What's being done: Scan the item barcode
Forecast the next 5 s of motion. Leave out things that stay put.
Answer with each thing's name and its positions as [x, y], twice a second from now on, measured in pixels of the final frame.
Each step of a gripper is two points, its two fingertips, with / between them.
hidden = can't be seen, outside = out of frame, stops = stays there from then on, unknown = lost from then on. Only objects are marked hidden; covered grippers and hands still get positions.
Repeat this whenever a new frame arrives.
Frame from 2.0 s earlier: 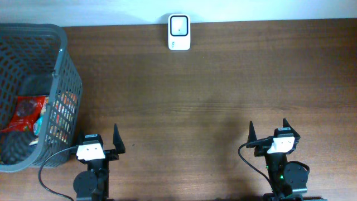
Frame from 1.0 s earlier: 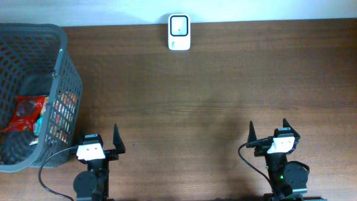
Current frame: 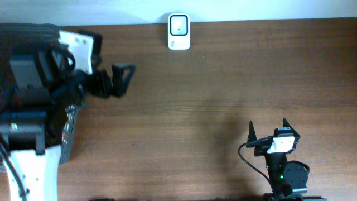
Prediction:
teal tissue pack: hidden [40, 126] [41, 117] [42, 104] hidden [206, 85] stops
orange tissue pack: hidden [66, 102] [66, 102] [66, 102] [66, 102] [66, 102] [66, 102] [48, 85] [30, 68] [13, 51] [71, 64]
robot's left gripper: [102, 62]/[132, 69] outside/[13, 86] [41, 139]/[59, 124] [16, 90]/[17, 89] [165, 60]/[167, 60] [186, 64]/[211, 70] outside/[23, 49] [38, 106]/[54, 95] [61, 105]/[71, 100] [9, 58]/[9, 58] [140, 50]/[140, 50]

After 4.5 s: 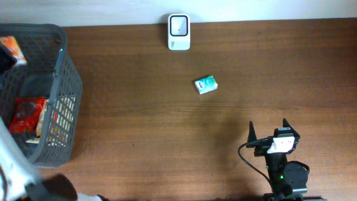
orange tissue pack: [13, 51] [71, 64] [129, 78] [187, 91] [185, 91] [183, 90] stops
pale yellow printed packet: [51, 121] [51, 121] [51, 121] [51, 121] [51, 121] [51, 121] [51, 121] [51, 121] [51, 122] [56, 84] [103, 57]
robot's left gripper: [9, 58]/[9, 58] [140, 50]/[140, 50] [183, 91]/[183, 91] [182, 87]/[187, 87] [71, 41]/[107, 33] [29, 69]/[60, 52] [11, 99]/[35, 75] [23, 121]/[44, 99] [44, 143]/[62, 126] outside [133, 59]/[133, 59]

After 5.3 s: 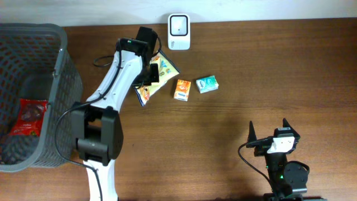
orange tissue pack: [182, 90] [195, 99] stops
pale yellow printed packet: [156, 78] [179, 91] stops
red snack bag: [30, 118] [30, 118] [30, 118] [30, 118] [31, 118] [27, 96] [89, 32] [226, 80] [233, 84] [240, 87] [240, 87]
robot's left gripper: [146, 83]/[146, 83] [160, 87]/[184, 86] [35, 42]/[70, 25] [16, 115]/[38, 103] [26, 121]/[46, 115] [40, 114]/[40, 114] [81, 33]/[81, 33] [224, 77]/[224, 77] [218, 64]/[237, 75] [168, 73]/[196, 84] [169, 77]/[196, 86]

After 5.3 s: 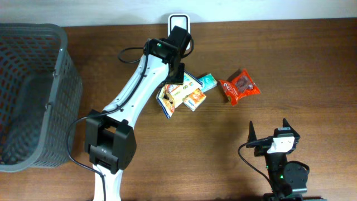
orange tissue pack: [195, 99] [195, 99] [195, 99] [195, 99] [195, 99] [195, 99] [197, 100] [204, 104] stops
pale yellow printed packet: [179, 91] [179, 91] [174, 90] [170, 90] [170, 91] [164, 92] [157, 93] [171, 92] [165, 86] [159, 84] [155, 85]
robot's left gripper: [160, 79]/[176, 80] [150, 79]/[176, 78] [173, 82]/[173, 82] [170, 73]/[170, 73] [171, 81]/[171, 81] [147, 97]/[147, 97] [167, 91]/[167, 91] [175, 76]/[175, 76] [149, 67]/[149, 67] [140, 66]/[140, 66] [157, 59]/[157, 59]

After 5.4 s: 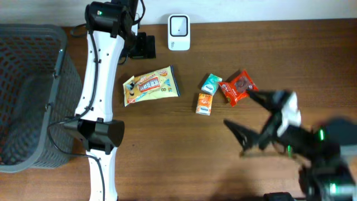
pale yellow printed packet: [151, 86] [151, 86] [152, 86] [156, 86] [161, 85] [166, 84] [162, 80] [123, 67] hidden [165, 93] [168, 92]
robot's left gripper: [122, 58]/[151, 55] [137, 58]/[137, 58] [132, 59]/[132, 59] [152, 82]/[152, 82] [150, 80]/[150, 80] [122, 84]/[137, 80] [152, 90]/[153, 90] [93, 53]/[93, 53] [169, 74]/[171, 74] [144, 73]/[145, 73] [132, 88]/[133, 88]
robot's right gripper: [223, 126]/[244, 97] [182, 70]/[182, 70] [160, 80]/[161, 80] [178, 80]/[178, 80] [184, 80]/[184, 80] [183, 70]/[202, 72] [204, 65]/[229, 69] [206, 65]/[232, 69] [209, 66]/[235, 70] [204, 61]/[217, 63] [183, 88]/[188, 90]

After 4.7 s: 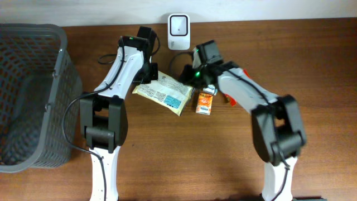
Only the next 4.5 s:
pale yellow printed packet: [165, 93] [170, 91] [172, 91] [161, 86] [139, 84] [149, 92] [150, 93] [128, 74] [111, 64] [141, 82]
red snack bag: [240, 87] [237, 87] [235, 87] [234, 87] [233, 87] [234, 87] stops
robot's left gripper: [145, 83]/[146, 83] [121, 87]/[145, 81] [146, 97]/[164, 89] [148, 80]/[148, 80] [107, 60]/[107, 60] [173, 70]/[173, 70] [117, 53]/[117, 53] [159, 76]/[159, 76] [95, 51]/[95, 51] [150, 65]/[150, 65]
robot's right gripper: [180, 79]/[184, 80] [184, 75]/[205, 78] [185, 74]/[207, 76] [189, 74]/[211, 75] [185, 74]/[208, 73] [186, 75]/[208, 75] [196, 74]/[219, 76] [196, 75]/[219, 77] [196, 76]/[218, 78] [197, 78]/[219, 80]

